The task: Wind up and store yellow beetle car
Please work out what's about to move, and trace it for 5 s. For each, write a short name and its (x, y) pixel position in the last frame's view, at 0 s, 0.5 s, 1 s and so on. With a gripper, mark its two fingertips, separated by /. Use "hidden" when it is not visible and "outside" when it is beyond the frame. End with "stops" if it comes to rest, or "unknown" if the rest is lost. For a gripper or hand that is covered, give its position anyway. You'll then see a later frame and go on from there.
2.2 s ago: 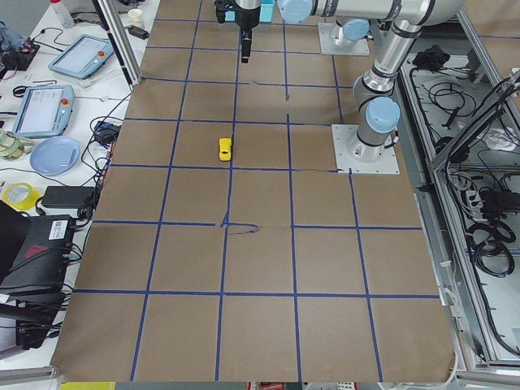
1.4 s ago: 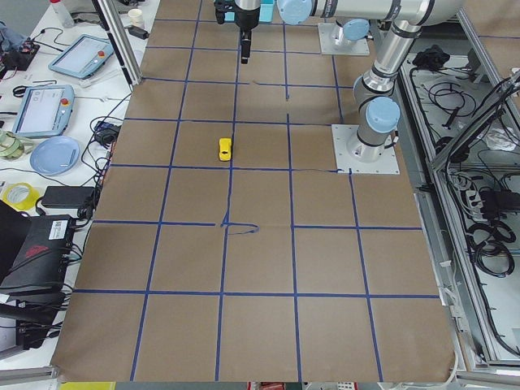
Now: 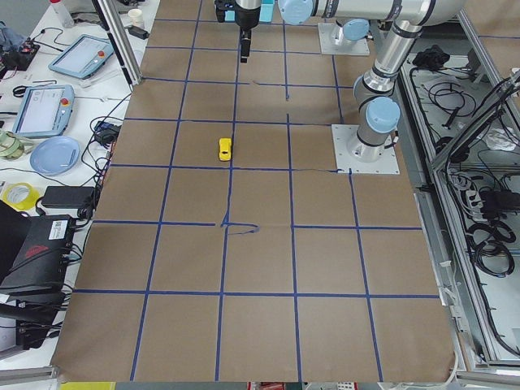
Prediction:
robot's left gripper: (243, 63)/(243, 46) (244, 63)/(244, 46) (244, 64)/(244, 46) (239, 69)/(244, 53) (219, 94)/(235, 82) (202, 116)/(224, 110) (211, 138)/(231, 134) (215, 144)/(235, 142) (218, 147)/(237, 147) (217, 148)/(233, 147) (220, 149)/(231, 149)

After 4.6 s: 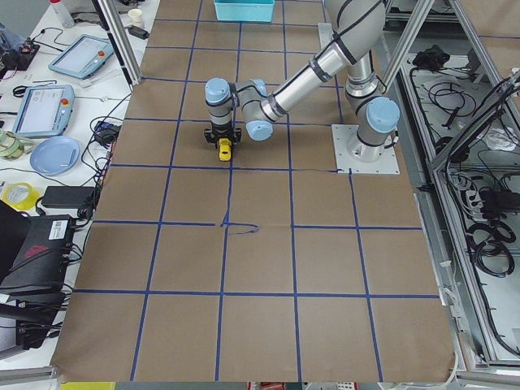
yellow beetle toy car: (225, 149) (225, 151) (225, 154) (225, 161) (225, 167) (226, 173) (225, 173) (225, 164) (225, 152) stops
robot's left gripper: (217, 148)/(233, 147) (220, 150)/(230, 149) (221, 154)/(231, 154) (221, 160)/(231, 160) (221, 165)/(231, 164) (222, 171)/(232, 171) (222, 172)/(232, 172) (220, 164)/(230, 164) (220, 147)/(230, 146) stops

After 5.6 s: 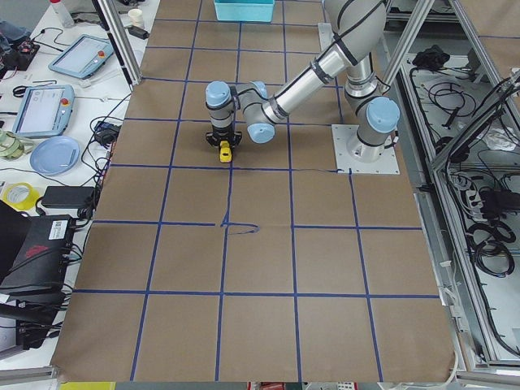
yellow beetle toy car: (225, 151) (226, 156) (226, 161) (227, 165) (227, 162) (228, 152) (229, 117) (230, 91) (231, 77) (231, 63) (232, 58)
robot's left gripper: (221, 151)/(231, 150) (221, 156)/(231, 155) (222, 161)/(233, 160) (223, 164)/(233, 163) (223, 166)/(234, 166) (217, 166)/(239, 164) (217, 166)/(239, 164) (217, 166)/(239, 164) (217, 166)/(238, 164) (213, 163)/(235, 162) (205, 136)/(226, 130)
robot's right gripper: outside outside outside outside outside outside outside outside outside (243, 5)/outside (239, 26)/(225, 20)

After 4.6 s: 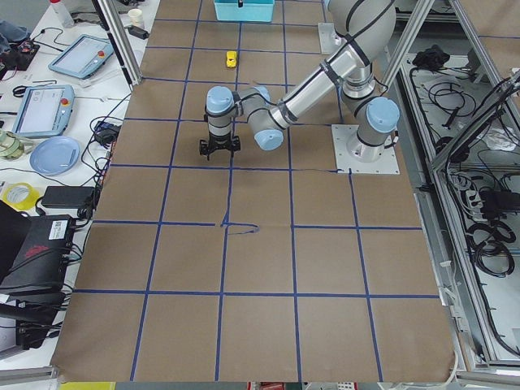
robot's left gripper: (210, 159)/(232, 157) (206, 122)/(226, 116) (226, 81)/(240, 68) (246, 63)/(249, 46) (247, 60)/(248, 42) (244, 61)/(245, 43) (243, 58)/(244, 41) stops
robot's right gripper: (241, 10)/(231, 1) (239, 32)/(224, 27) (241, 45)/(224, 44) (243, 54)/(226, 53) (243, 57)/(226, 57) (242, 61)/(227, 61) (237, 60)/(228, 60) (232, 34)/(223, 34) outside outside outside

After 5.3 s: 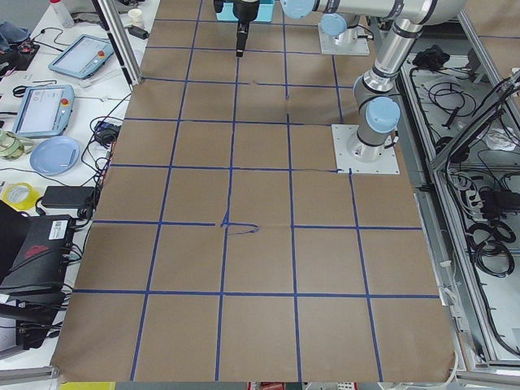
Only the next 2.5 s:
robot's right gripper: (253, 3)/(245, 5) (254, 4)/(245, 6) outside outside outside outside

